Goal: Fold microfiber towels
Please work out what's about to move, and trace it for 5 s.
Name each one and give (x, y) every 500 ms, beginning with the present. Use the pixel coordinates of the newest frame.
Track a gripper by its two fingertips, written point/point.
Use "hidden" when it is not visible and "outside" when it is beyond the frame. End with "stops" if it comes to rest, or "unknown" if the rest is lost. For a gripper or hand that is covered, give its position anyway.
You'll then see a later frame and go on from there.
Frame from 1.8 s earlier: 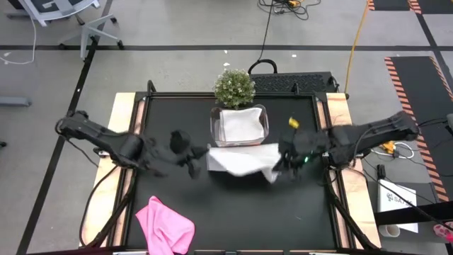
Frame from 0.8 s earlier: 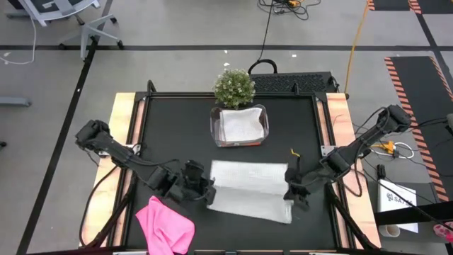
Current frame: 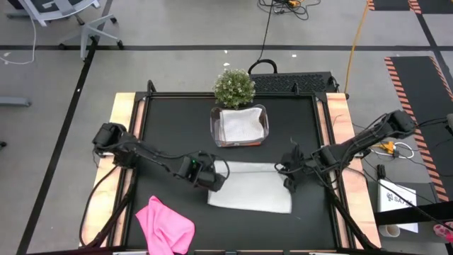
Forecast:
robot's left gripper: (211, 171)/(211, 171) (212, 166)/(212, 166) (209, 157)/(212, 160) (218, 174)/(220, 178) (217, 177)/(218, 179) (219, 175)/(219, 176) (219, 174)/(220, 175) (218, 182)/(219, 183) (216, 191)/(217, 193) (213, 194)/(214, 202) (215, 195)/(215, 204)
robot's right gripper: (279, 173)/(279, 173) (278, 168)/(278, 168) (277, 163)/(278, 161) (275, 180)/(275, 178) (272, 186)/(272, 184) (270, 183)/(270, 181) (275, 192)/(275, 191) (285, 190)/(285, 187) (283, 198)/(282, 192) (282, 202)/(281, 194) (283, 205)/(282, 197)

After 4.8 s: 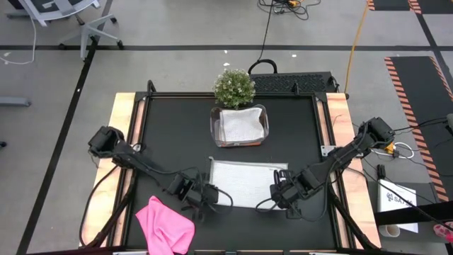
robot's right gripper: (283, 204)/(281, 196) (285, 205)/(284, 198) (285, 210)/(285, 203) (284, 209)/(283, 202) (284, 209)/(284, 202) (290, 216)/(289, 210) (290, 220)/(289, 214) (290, 214)/(289, 208) (288, 212)/(288, 206) stops

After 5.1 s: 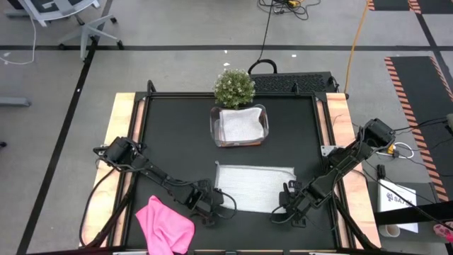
white microfiber towel: (255, 188) (253, 187) (253, 181) (253, 177) stops
robot's left gripper: (216, 204)/(216, 205) (217, 198)/(217, 198) (220, 181)/(221, 181) (222, 169)/(223, 170) (220, 167)/(220, 168) (220, 163)/(221, 163) (220, 160)/(221, 161) (220, 160)/(221, 161) (220, 159)/(221, 160) (217, 153)/(221, 157) (219, 165)/(223, 170)
robot's right gripper: (287, 209)/(287, 206) (288, 207)/(288, 206) (289, 190)/(289, 190) (287, 175)/(287, 175) (288, 176)/(289, 176) (287, 172)/(288, 169) (282, 168)/(284, 164) (275, 178)/(276, 174) (277, 183)/(277, 179) stops

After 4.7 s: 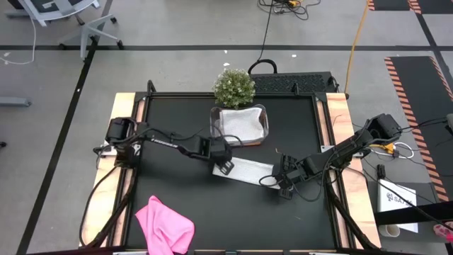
white microfiber towel: (253, 174) (253, 176) (258, 180) stops
robot's left gripper: (220, 158)/(225, 162) (218, 170)/(222, 175) (218, 181)/(222, 186) (223, 183)/(227, 188) (220, 176)/(224, 182) (221, 161)/(224, 167) (224, 159)/(226, 166) (224, 159)/(226, 166) (225, 162)/(226, 169) (225, 166)/(225, 173) (224, 168)/(224, 174)
robot's right gripper: (277, 183)/(278, 179) (281, 189)/(281, 185) (280, 184)/(281, 180) (287, 179)/(288, 176) (294, 177)/(295, 173) (295, 177)/(296, 173) (295, 179)/(296, 174) stops

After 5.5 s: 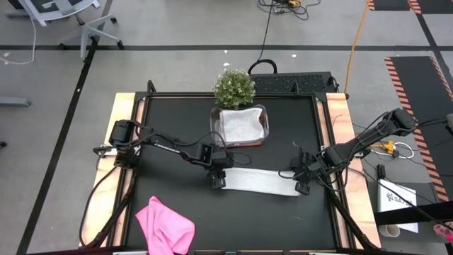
white microfiber towel: (260, 181) (260, 181) (260, 184) (260, 189) (261, 193) stops
robot's left gripper: (224, 168)/(225, 175) (224, 169)/(225, 176) (224, 167)/(225, 173) (224, 164)/(226, 171) (226, 158)/(228, 164) (227, 156)/(229, 162) (229, 155)/(231, 162) (235, 166)/(234, 173) (237, 168)/(236, 175) (235, 171)/(235, 177) (236, 181)/(236, 181)
robot's right gripper: (293, 180)/(294, 178) (292, 182)/(292, 182) (291, 197)/(291, 197) (296, 217)/(296, 217) (290, 226)/(290, 225) (289, 211)/(289, 211) (292, 219)/(292, 219) stops

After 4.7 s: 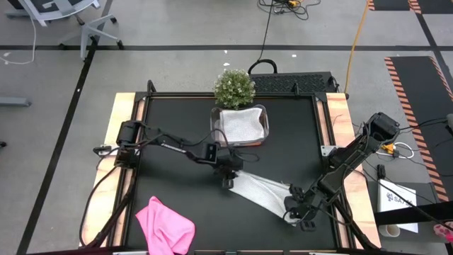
white microfiber towel: (263, 194) (261, 196) (258, 199) (257, 200) (256, 200) (252, 196) (246, 190) (245, 187) stops
robot's left gripper: (238, 172)/(238, 177) (227, 191)/(227, 192) (223, 201)/(223, 202) (221, 203)/(221, 205) (222, 202)/(221, 204) (215, 215)/(215, 218) (213, 203)/(213, 206) (219, 218)/(219, 221) (213, 198)/(213, 200) (222, 187)/(222, 187) (221, 186)/(221, 187)
robot's right gripper: (291, 219)/(291, 219) (292, 217)/(292, 217) (293, 216)/(293, 216) (289, 209)/(288, 207) (282, 200)/(282, 198) (277, 190)/(276, 188) (271, 173)/(271, 173) stops

